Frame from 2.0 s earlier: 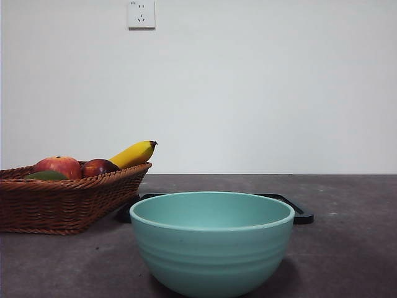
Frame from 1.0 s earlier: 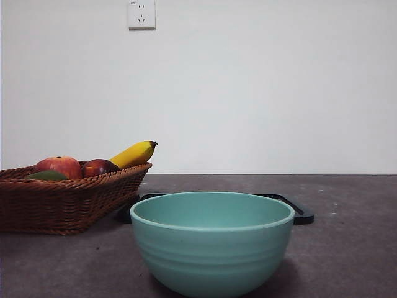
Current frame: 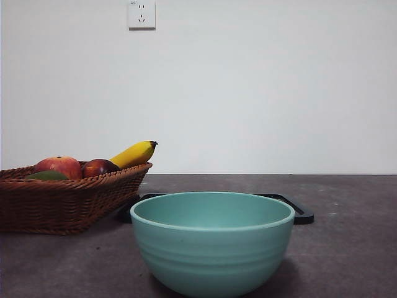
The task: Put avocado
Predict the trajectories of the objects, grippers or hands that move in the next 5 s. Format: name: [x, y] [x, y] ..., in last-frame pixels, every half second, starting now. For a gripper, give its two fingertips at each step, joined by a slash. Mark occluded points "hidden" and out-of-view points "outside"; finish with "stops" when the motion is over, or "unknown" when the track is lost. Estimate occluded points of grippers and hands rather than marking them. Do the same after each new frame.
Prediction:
green avocado: [47, 188] [47, 188] [47, 188] [47, 188] [47, 188] [45, 188] [54, 163] [96, 98] [145, 96] [197, 191] [205, 230]
left gripper: outside outside [36, 66]/[2, 77] [65, 135]/[10, 145] [68, 178]/[15, 185] [67, 195]/[25, 196] [78, 167]/[40, 164] [126, 95]/[77, 101] [179, 91]/[128, 104] [232, 196]/[182, 197] [248, 235]/[200, 241]

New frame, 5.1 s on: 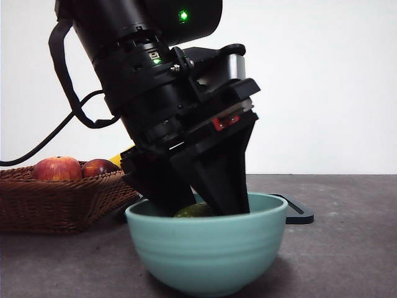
green avocado: [205, 234] [213, 233] [215, 234] [216, 234] [216, 234] [212, 235] [210, 229] [204, 131] [213, 181] [210, 186] [210, 186]
teal bowl: [207, 243] [210, 244] [211, 244] [211, 244] [211, 244] [210, 244] [209, 239] [204, 135] [214, 184] [211, 189] [211, 189]
left gripper: [249, 239]/[201, 246] [253, 146]/[205, 161] [134, 41]/[98, 71] [67, 1]/[37, 21] [55, 0]/[25, 12] stops
right gripper: outside outside [392, 41]/[396, 84] [338, 53]/[360, 97] [267, 126]/[301, 152] [229, 211]/[251, 214] [240, 220]/[249, 219] [235, 127]/[242, 128] [239, 178]/[244, 178] [235, 178]/[248, 184] [268, 24]/[283, 31]

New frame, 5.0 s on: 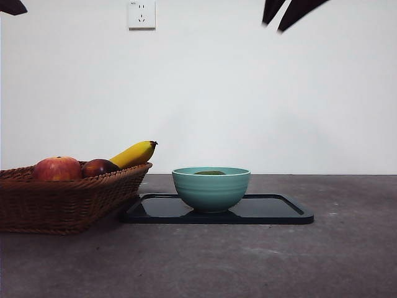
right gripper: [265, 25]/[280, 32] [336, 1]/[348, 23] [352, 0]/[364, 8] [354, 0]/[366, 1] [354, 0]/[366, 1] outside outside outside outside outside outside

